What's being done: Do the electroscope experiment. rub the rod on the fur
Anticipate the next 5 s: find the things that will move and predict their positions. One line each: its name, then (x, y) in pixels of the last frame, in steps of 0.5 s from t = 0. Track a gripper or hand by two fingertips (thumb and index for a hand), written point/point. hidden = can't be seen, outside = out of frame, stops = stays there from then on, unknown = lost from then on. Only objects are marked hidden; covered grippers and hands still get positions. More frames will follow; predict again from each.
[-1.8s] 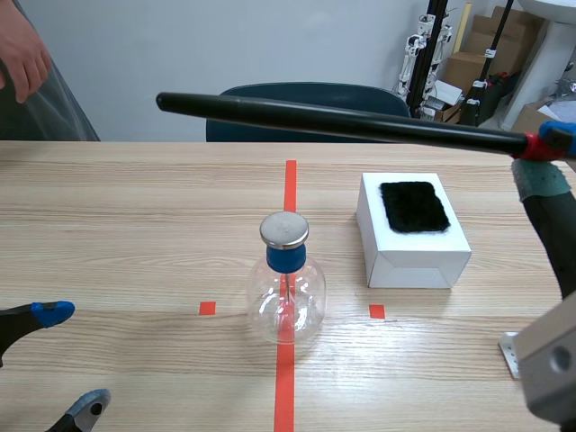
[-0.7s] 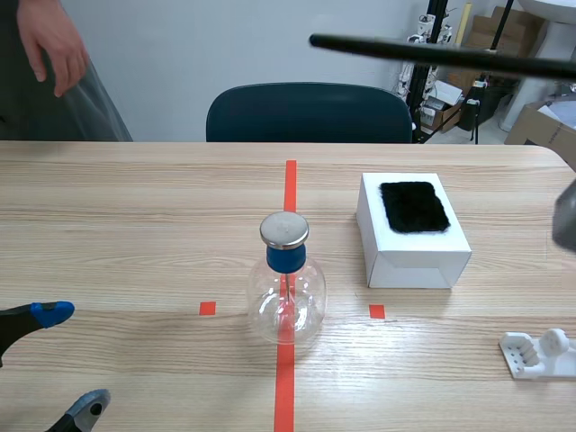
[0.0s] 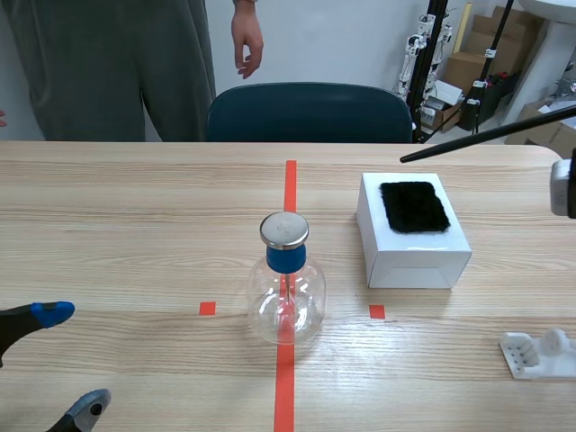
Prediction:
black rod with red band: (500, 132) (498, 143) (517, 159) (493, 172) (492, 186) (492, 200) (496, 193) (503, 163) (490, 176) (490, 181) (489, 184)
hand with wristwatch on the right: (239, 67)/(244, 78) (221, 72)/(226, 82) (222, 78)/(228, 88) (20, 105)/(33, 122) (56, 98)/(66, 113) (93, 91)/(98, 104) (100, 89)/(104, 99) (60, 94)/(67, 102) (23, 98)/(35, 112) outside outside
hand on the left: (4, 113)/(6, 124) (41, 102)/(48, 110) outside outside outside outside outside outside outside outside outside
robot's right gripper: outside outside outside (567, 139)/(563, 132) outside outside (571, 158)/(567, 150) outside outside outside outside

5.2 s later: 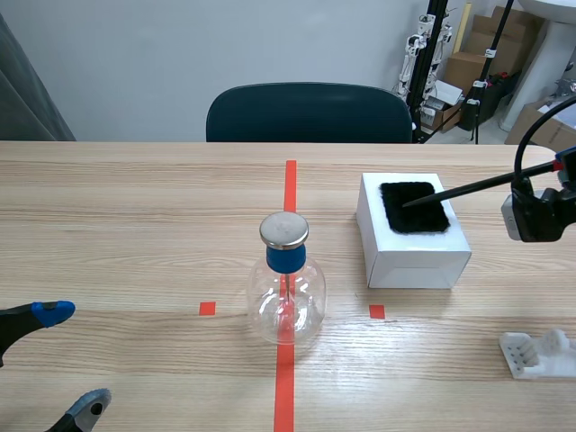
black rod with red band: (488, 184) (479, 189) (489, 185) (479, 184) (492, 178) (493, 175) (494, 172) (491, 169) (490, 166) (486, 167) (506, 166)
hand with wristwatch on the right: outside outside outside (53, 66)/(73, 76) outside outside (11, 100)/(31, 115) (14, 98)/(34, 113) (12, 98)/(32, 113) (6, 100)/(27, 115) (5, 99)/(26, 115)
robot's right gripper: (562, 168)/(561, 160) (546, 174)/(544, 165) (562, 163)/(560, 155) (553, 166)/(551, 157) (570, 152)/(568, 144) (571, 152)/(569, 143) (568, 147)/(565, 139) (561, 136)/(558, 127) (574, 127)/(570, 119) (573, 130)/(570, 122) (570, 142)/(567, 133)

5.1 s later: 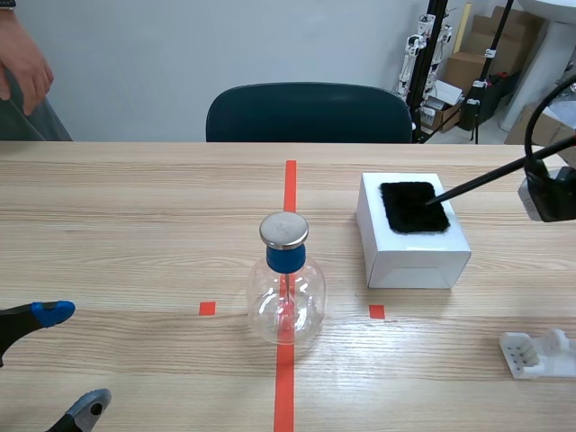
black rod with red band: (513, 166) (535, 33) (497, 76) (454, 144) (411, 212) (402, 226) (402, 225) (402, 218) stops
hand with wristwatch on the right: (5, 99)/(26, 114) (2, 99)/(22, 114) (85, 101)/(97, 118) (127, 93)/(138, 108) (169, 86)/(178, 98) (98, 85)/(113, 99) (49, 78)/(71, 93) (26, 78)/(50, 94) (8, 85)/(32, 101) stops
robot's right gripper: outside outside outside (542, 225)/(554, 211) (530, 229)/(541, 215) (529, 229)/(540, 215) (529, 229)/(540, 215) (529, 217)/(540, 203) stops

